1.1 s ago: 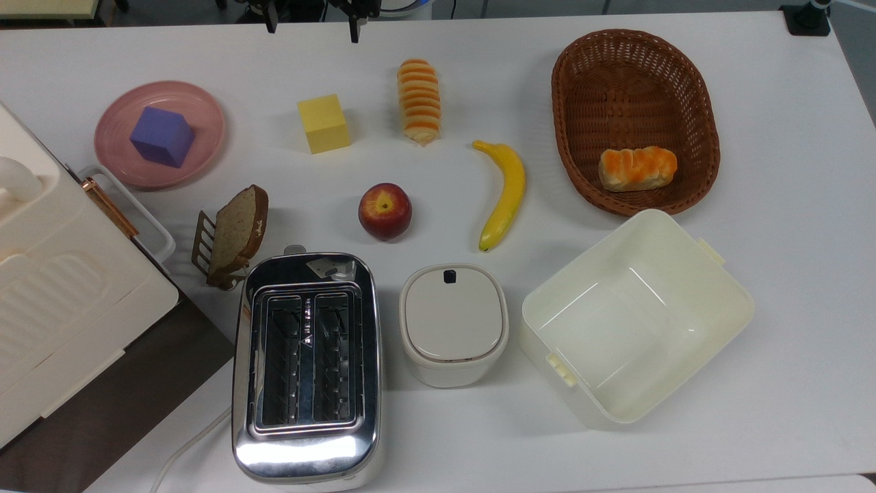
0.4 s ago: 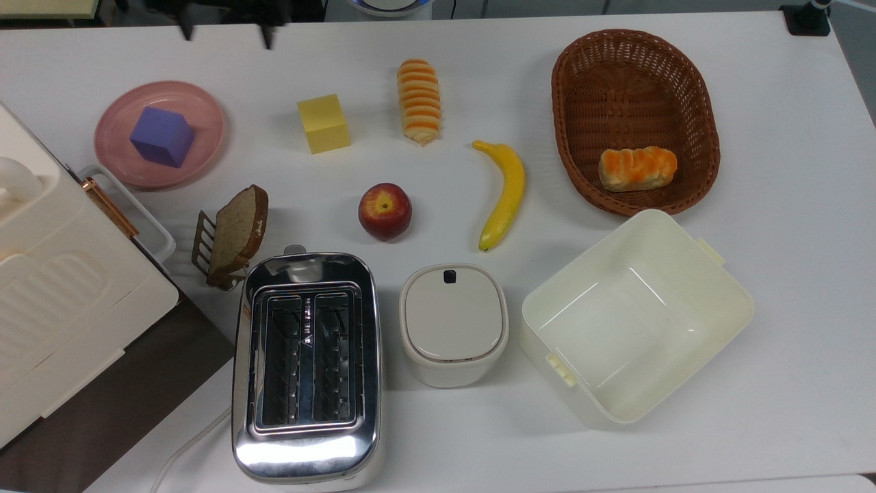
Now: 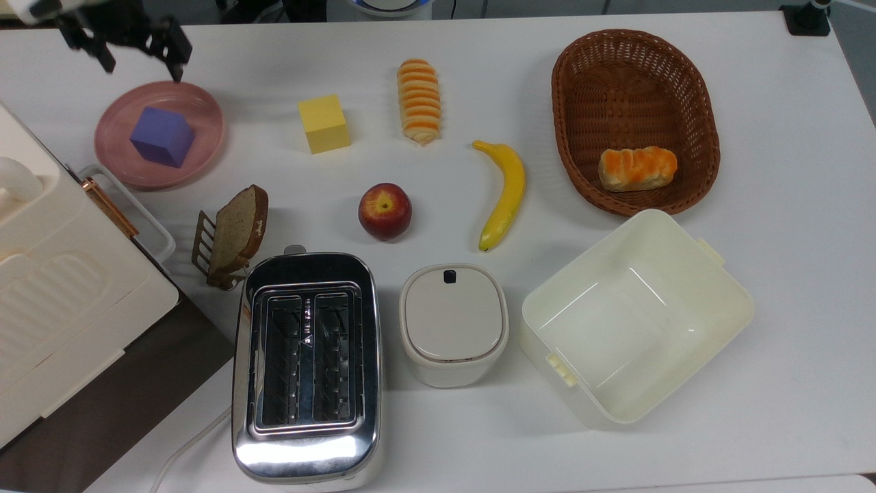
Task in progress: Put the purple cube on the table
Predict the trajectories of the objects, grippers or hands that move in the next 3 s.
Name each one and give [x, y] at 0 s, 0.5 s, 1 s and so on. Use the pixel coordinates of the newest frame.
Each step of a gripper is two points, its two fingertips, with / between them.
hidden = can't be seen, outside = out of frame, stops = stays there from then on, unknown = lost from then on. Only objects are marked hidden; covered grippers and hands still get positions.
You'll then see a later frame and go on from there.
purple cube: [162, 137] [162, 137] [153, 138] [201, 138] [293, 159] [334, 180] [346, 174]
gripper: [114, 68]/[177, 77] [144, 120]/[199, 129] [148, 125]/[180, 131] [197, 126]/[232, 130] [281, 135]/[323, 139] [263, 122]/[330, 129] [308, 85]/[381, 94]

